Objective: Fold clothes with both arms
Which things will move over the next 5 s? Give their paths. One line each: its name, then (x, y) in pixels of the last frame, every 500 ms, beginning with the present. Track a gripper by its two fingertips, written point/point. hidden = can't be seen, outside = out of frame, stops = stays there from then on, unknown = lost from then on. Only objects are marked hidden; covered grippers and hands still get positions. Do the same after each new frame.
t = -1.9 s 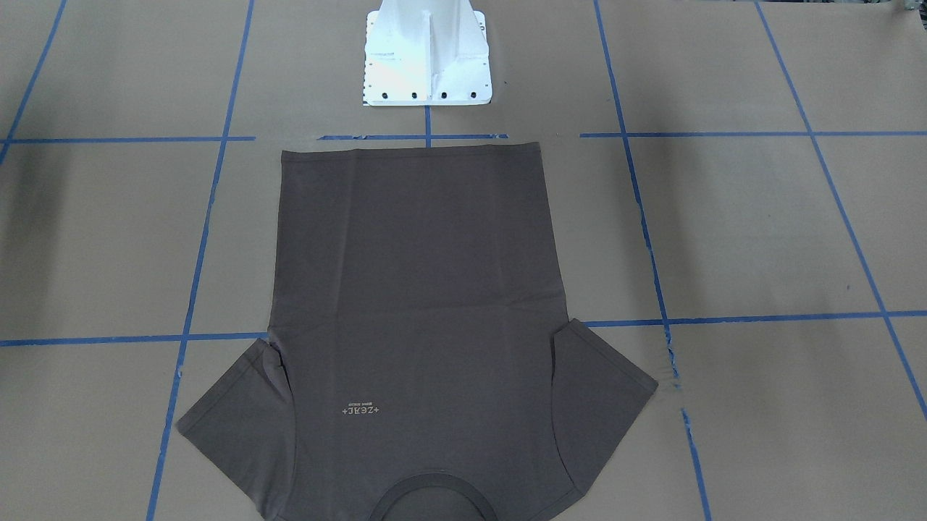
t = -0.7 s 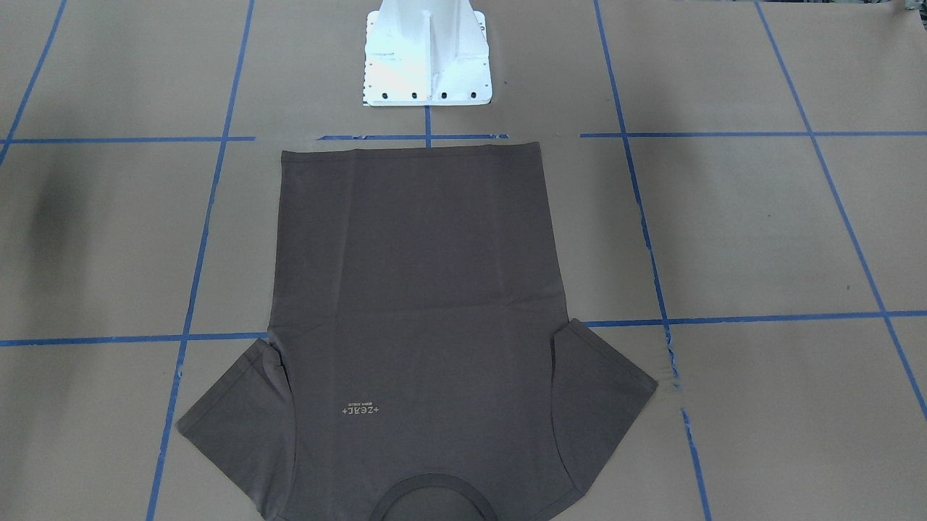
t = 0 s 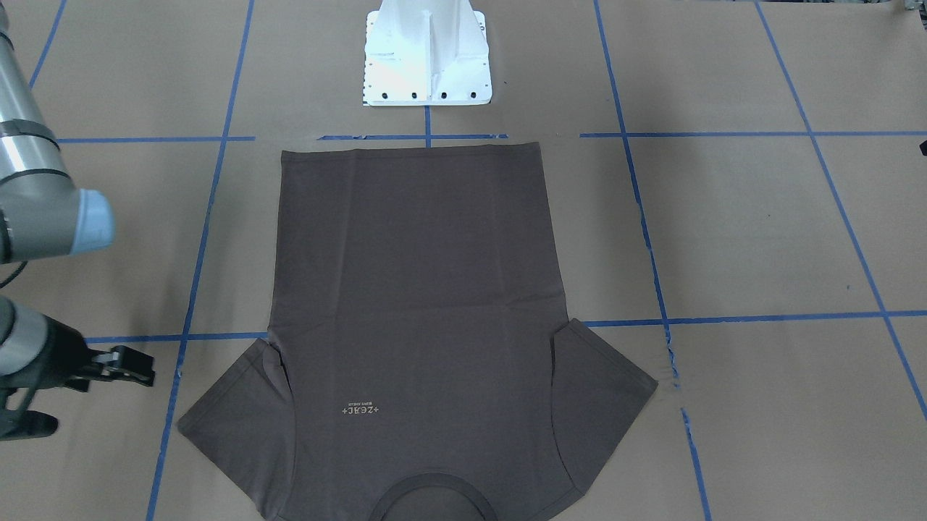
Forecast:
robot's right gripper: (146, 377)/(86, 383) (194, 412)/(142, 406) (195, 425)/(160, 419) (196, 428)/(165, 422) (193, 430)/(171, 426) (188, 430)/(181, 428) (221, 426)/(220, 426) (304, 416)/(303, 416) (314, 429)/(313, 429) (312, 435)/(308, 435) (322, 436)/(272, 429)

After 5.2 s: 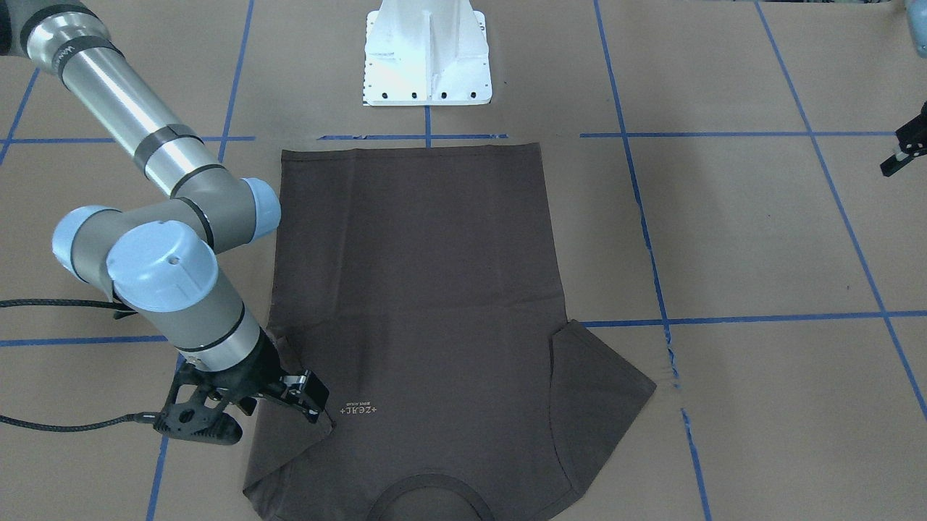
robot's left gripper: outside/(877, 177) (793, 279)/(740, 274) (712, 337)/(668, 343) (674, 362)/(635, 373) (657, 377)/(621, 388) (656, 385)/(626, 393) (645, 389)/(635, 391) (616, 398)/(615, 398) (560, 395)/(560, 396) (528, 386)/(527, 387) (527, 393)/(526, 393)
robot's right gripper: (310, 414)/(252, 407) (250, 330)/(198, 328) (212, 283)/(164, 282) (209, 266)/(161, 267) (206, 265)/(159, 266) (208, 267)/(160, 267) (213, 267)/(165, 268) (213, 273)/(164, 273) (213, 276)/(164, 275) stops

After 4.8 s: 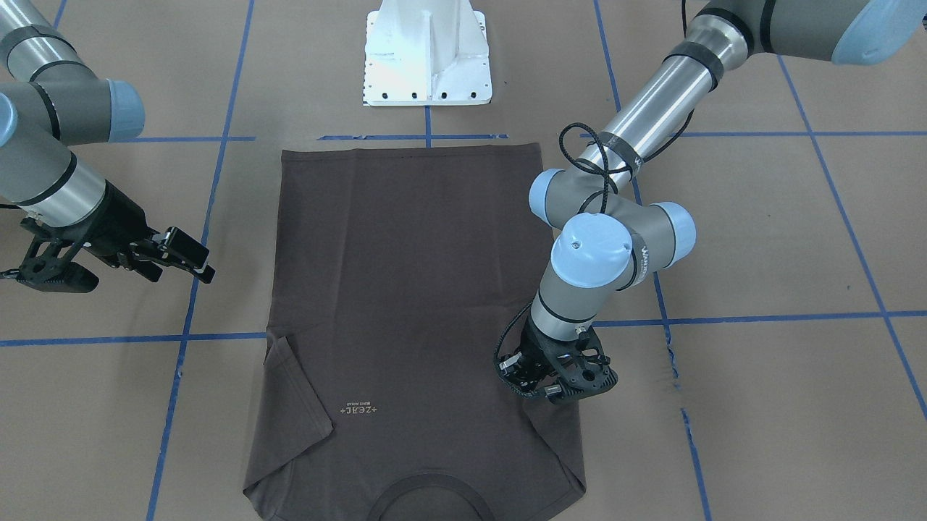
robot's left gripper: (526, 388)/(525, 389) (527, 401)/(526, 401) (528, 395)/(510, 400) (524, 312)/(488, 315) (518, 241)/(487, 240) (520, 237)/(488, 237) (520, 237)/(488, 238) (521, 239)/(489, 239) (522, 240)/(490, 241) (515, 218)/(485, 221) (532, 160)/(507, 166)
robot's right gripper: (210, 279)/(162, 277) (210, 280)/(162, 279) (210, 280)/(162, 279) (260, 232)/(219, 224) (311, 155)/(279, 147) (313, 147)/(284, 137) (306, 154)/(281, 145) (301, 161)/(278, 152) (297, 161)/(288, 157) (297, 154)/(296, 154) (300, 150)/(299, 149)

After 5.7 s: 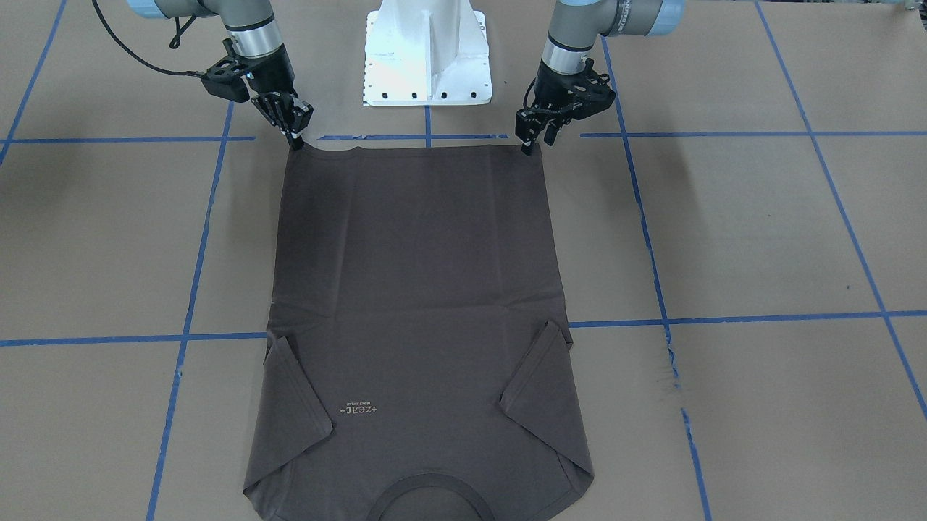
dark brown T-shirt: (417, 344) (417, 344) (417, 344) (417, 344) (417, 343) (420, 315) (422, 285) (423, 294) (424, 318) (424, 342) (423, 346)
robot's left gripper: (545, 146)/(525, 155) (545, 144)/(528, 152) (542, 144)/(528, 150) (534, 147)/(533, 147) (530, 140)/(529, 140) (528, 107)/(527, 107) (525, 59)/(525, 59) (537, 98)/(537, 98) (574, 220)/(573, 220) (594, 316)/(593, 316) (591, 354)/(590, 354)
robot's right gripper: (300, 150)/(299, 149) (300, 149)/(299, 149) (300, 149)/(299, 149) (300, 150)/(299, 149) (300, 149)/(299, 149) (308, 119)/(307, 119) (307, 75)/(306, 75) (300, 129)/(299, 128) (284, 237)/(282, 236) (269, 334)/(267, 333) (274, 385)/(272, 385)

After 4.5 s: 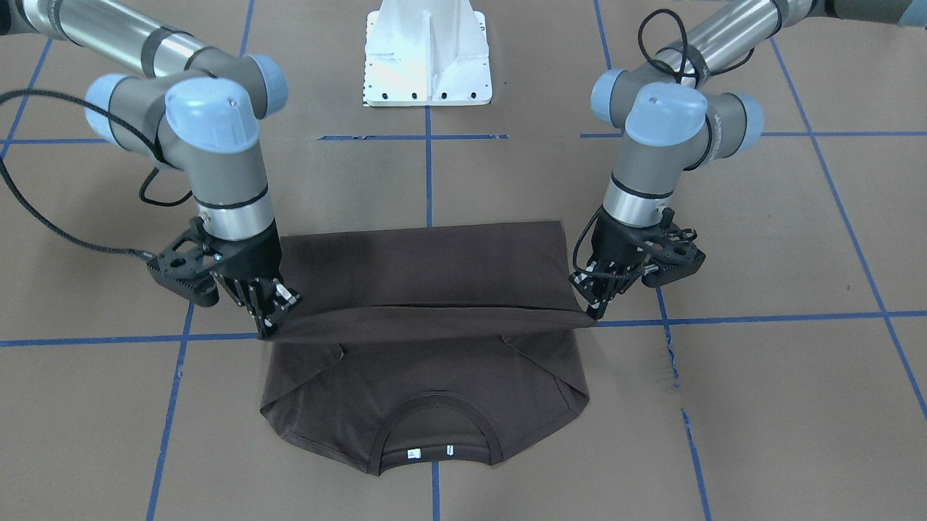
dark brown T-shirt: (424, 342) (423, 346) (422, 351) (422, 352) (422, 352) (422, 352) (422, 352) (422, 352) (422, 352) (421, 351) (401, 319)
robot's left gripper: (594, 315)/(593, 316) (591, 354)/(590, 354) (587, 367)/(587, 367) (585, 372)/(585, 372) (592, 375)/(579, 380) (593, 373)/(581, 377) (597, 370)/(585, 374) (597, 369)/(585, 373) (598, 369)/(586, 373) (601, 364)/(588, 368) (603, 358)/(591, 362)
robot's right gripper: (269, 333)/(267, 333) (274, 385)/(272, 384) (270, 403)/(269, 402) (270, 405)/(268, 404) (287, 385)/(272, 378) (287, 314)/(264, 304) (293, 271)/(270, 260) (291, 265)/(268, 253) (292, 263)/(270, 252) (285, 260)/(284, 259) (281, 230)/(281, 229)

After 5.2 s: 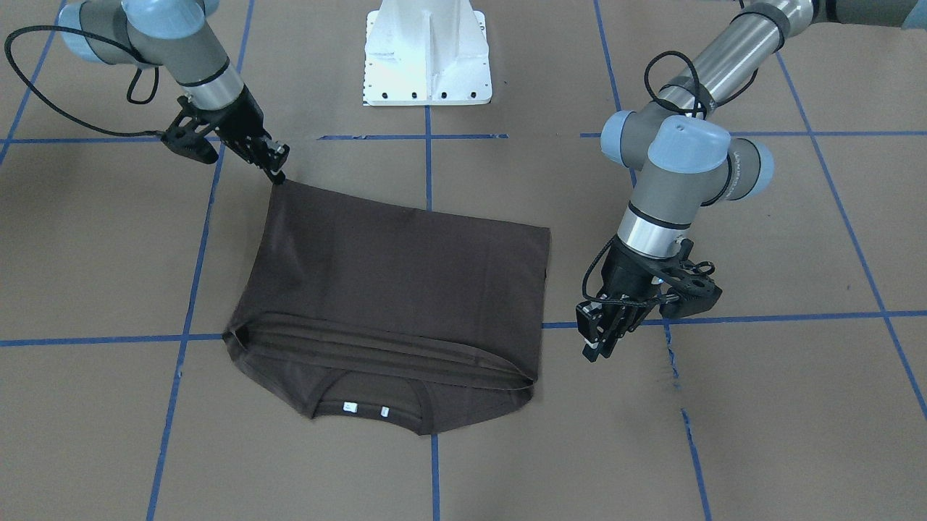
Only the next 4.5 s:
dark brown T-shirt: (394, 307) (375, 249) (355, 191) (352, 181) (352, 181) (352, 181) (353, 182) (355, 184) (369, 201) (405, 243)
robot's left gripper: (602, 356)/(589, 360) (585, 323)/(572, 326) (555, 258)/(541, 260) (521, 201)/(508, 206) (510, 185)/(497, 191) (504, 174)/(490, 181) (498, 175)/(491, 178) (493, 181)/(493, 181) (516, 206)/(516, 206) (540, 288)/(540, 288)
robot's right gripper: (282, 185)/(281, 184) (305, 61)/(304, 61) (317, 48)/(298, 44) (309, 90)/(270, 78) (294, 122)/(257, 108) (291, 131)/(255, 117) (286, 133)/(250, 117) (280, 135)/(244, 118) (277, 136)/(242, 120) (273, 140)/(237, 123)

